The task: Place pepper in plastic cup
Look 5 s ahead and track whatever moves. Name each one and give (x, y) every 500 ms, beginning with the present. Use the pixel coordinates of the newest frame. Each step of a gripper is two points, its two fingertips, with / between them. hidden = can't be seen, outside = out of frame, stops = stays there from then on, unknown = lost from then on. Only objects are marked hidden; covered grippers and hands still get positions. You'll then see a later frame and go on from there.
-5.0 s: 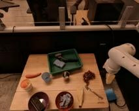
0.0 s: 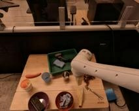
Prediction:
robot's right gripper: (79, 83)/(71, 69) (76, 83)/(68, 69) (73, 83)/(65, 69) (69, 82)/(61, 69) (67, 82)/(58, 68) (65, 81)/(56, 68) (61, 80)/(53, 68) (47, 77)/(39, 65) (34, 76)/(27, 64) (31, 79)/(25, 67) (31, 81)/(26, 70)

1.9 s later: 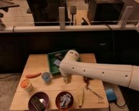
robot's right gripper: (67, 82)/(59, 68) (65, 81)/(56, 68) (63, 81)/(54, 68) (50, 78)/(42, 66) (35, 76)/(28, 64) (30, 79)/(25, 67) (31, 81)/(25, 69) (31, 82)/(25, 71) (33, 83)/(28, 71) (33, 81)/(30, 74) (32, 78)/(31, 77)

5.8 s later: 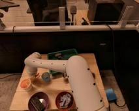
red chili pepper: (32, 77) (31, 77) (31, 73) (33, 71) (36, 71) (39, 73) (42, 74) (44, 75) (45, 75) stops
robot's right gripper: (29, 79)/(29, 78) (28, 79)/(27, 78) (29, 74)/(29, 74) (30, 72)/(30, 71) (33, 71)/(33, 71) (37, 73)/(37, 72) (41, 75)/(40, 74) (43, 77)/(41, 73) (46, 80)/(41, 69) (46, 80)/(41, 68) (46, 80)/(41, 68)

